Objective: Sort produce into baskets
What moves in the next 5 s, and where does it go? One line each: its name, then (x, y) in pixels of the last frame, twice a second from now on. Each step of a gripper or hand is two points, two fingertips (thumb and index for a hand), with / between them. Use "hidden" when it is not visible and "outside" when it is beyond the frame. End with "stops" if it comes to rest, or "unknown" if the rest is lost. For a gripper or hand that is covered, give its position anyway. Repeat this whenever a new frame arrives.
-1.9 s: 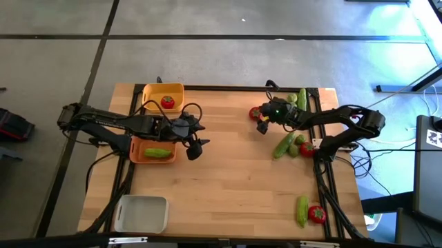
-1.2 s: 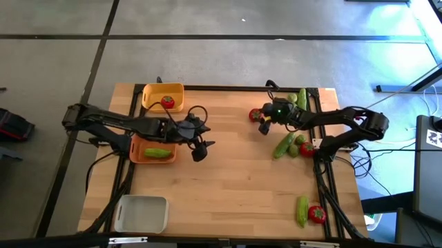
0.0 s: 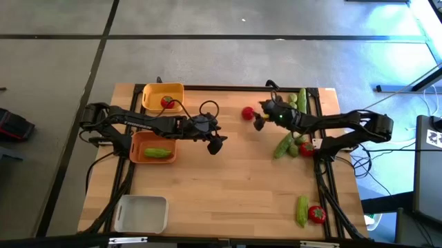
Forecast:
red tomato: (248, 113) (247, 109) (247, 107) (247, 107) (247, 107) (249, 106) (250, 106) (246, 111) (243, 122) (243, 127) (240, 126)
robot's left gripper: (221, 129)/(227, 138) (222, 130)/(227, 140) (222, 130)/(227, 140) (222, 131)/(226, 140) (222, 131)/(227, 140) (222, 130)/(227, 140) (222, 130)/(227, 140) (222, 130)/(227, 140) (229, 131)/(231, 143) (231, 130)/(233, 143) (231, 122)/(233, 141)
robot's right gripper: (251, 110)/(259, 102) (246, 113)/(256, 102) (247, 112)/(257, 101) (246, 112)/(257, 101) (244, 112)/(255, 101) (244, 112)/(254, 101) (244, 109)/(253, 101) (241, 115)/(247, 107) (242, 127)/(243, 118) (243, 130)/(242, 122) (240, 130)/(238, 122)

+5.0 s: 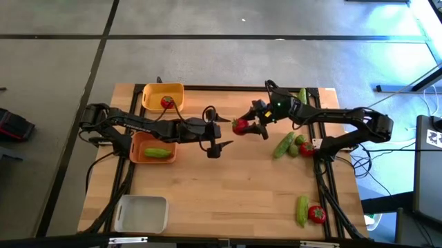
red tomato: (240, 126) (235, 126) (233, 124) (232, 125) (231, 124) (229, 123) (213, 114) (191, 104) hidden hidden hidden
robot's left gripper: (231, 122)/(233, 141) (230, 123)/(233, 141) (229, 118)/(235, 136) (230, 115)/(237, 133) (231, 118)/(236, 130) (229, 117)/(234, 130) (211, 108)/(218, 120) (183, 97)/(192, 106) (168, 90)/(180, 96) stops
robot's right gripper: (240, 130)/(238, 122) (234, 129)/(234, 120) (232, 127)/(232, 119) (231, 127)/(232, 119) (231, 127)/(232, 118) (238, 129)/(240, 117) (250, 131)/(254, 119) (242, 137)/(247, 126) stops

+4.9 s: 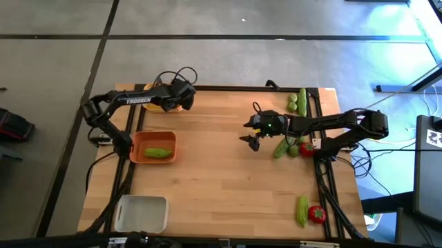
green cucumber: (284, 145) (284, 145) (284, 145) (284, 145) (284, 145) (284, 145) (284, 145) (284, 146) (282, 146) (277, 147) (272, 146)
human hand: outside outside outside outside outside (19, 59)/(43, 57) (98, 17)/(116, 18) (146, 6)/(162, 8) outside outside outside
robot's left gripper: (170, 89)/(180, 95) (171, 88)/(182, 94) (171, 88)/(182, 94) (172, 88)/(186, 96) (184, 95)/(196, 106) (192, 103)/(204, 115) stops
robot's right gripper: (240, 138)/(244, 126) (240, 138)/(244, 127) (240, 138)/(244, 127) (240, 137)/(244, 126) (245, 137)/(248, 125) (263, 142)/(266, 130) (275, 156)/(277, 143) (282, 158)/(284, 145) (283, 155)/(286, 142) (275, 155)/(278, 142) (272, 153)/(274, 140)

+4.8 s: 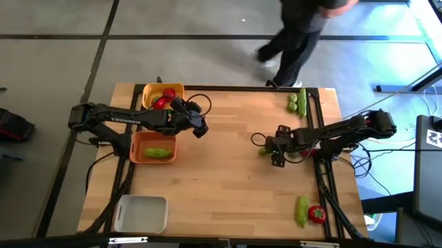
green cucumber: (274, 147) (271, 146) (268, 145) (264, 144) (259, 142) (257, 142) (251, 146) (245, 148) (243, 149) (239, 149) (219, 146)
robot's left gripper: (193, 104)/(205, 117) (193, 104)/(205, 117) (194, 105)/(206, 118) (199, 109)/(210, 123) (210, 115)/(219, 130) (230, 131)/(235, 148) (233, 142)/(240, 159) (234, 142)/(241, 157) (236, 145)/(240, 153) (236, 146)/(239, 153) (228, 146)/(231, 154)
robot's right gripper: (272, 154)/(275, 141) (274, 152)/(276, 140) (270, 147)/(271, 141) (263, 147)/(265, 141) (257, 143)/(259, 137) (257, 142)/(259, 136) (248, 150)/(248, 143) (242, 151)/(242, 144) (240, 151)/(240, 144) (243, 154)/(242, 143) (259, 156)/(259, 143)

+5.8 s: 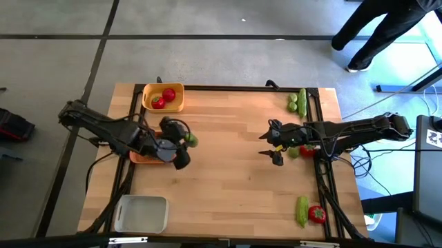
green cucumber: (186, 141) hidden hidden hidden hidden hidden hidden (157, 143) stops
robot's left gripper: (191, 135)/(194, 142) (167, 132)/(172, 139) (160, 136)/(164, 142) (157, 136)/(161, 142) (155, 135)/(162, 144) (167, 138)/(174, 148) (203, 145)/(207, 157) (210, 151)/(214, 162) stops
robot's right gripper: (259, 152)/(260, 139) (259, 152)/(260, 139) (260, 154)/(260, 141) (260, 154)/(261, 141) (260, 154)/(261, 141) (260, 154)/(261, 141) (261, 155)/(262, 143) (276, 155)/(279, 143) (289, 154)/(296, 144) (292, 155)/(299, 145) (291, 156)/(296, 148)

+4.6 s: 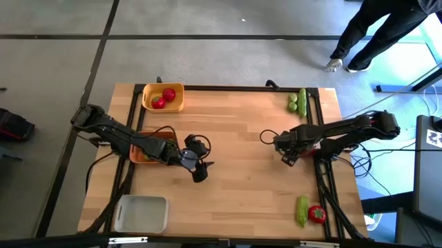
small round green fruit: hidden hidden hidden hidden (256, 143) (248, 144) (245, 146) (240, 148) (237, 149) stops
robot's left gripper: (210, 151)/(214, 163) (210, 151)/(214, 163) (212, 151)/(216, 163) (213, 150)/(217, 161) (216, 146)/(220, 157) (226, 146)/(228, 159) (236, 145)/(237, 159) stops
robot's right gripper: (292, 155)/(299, 146) (292, 156)/(296, 149) (288, 153)/(291, 147) (269, 148)/(271, 142) (256, 145)/(258, 139) (249, 147)/(249, 140) (247, 150)/(245, 143) (242, 151)/(241, 145) (239, 153)/(237, 146) stops

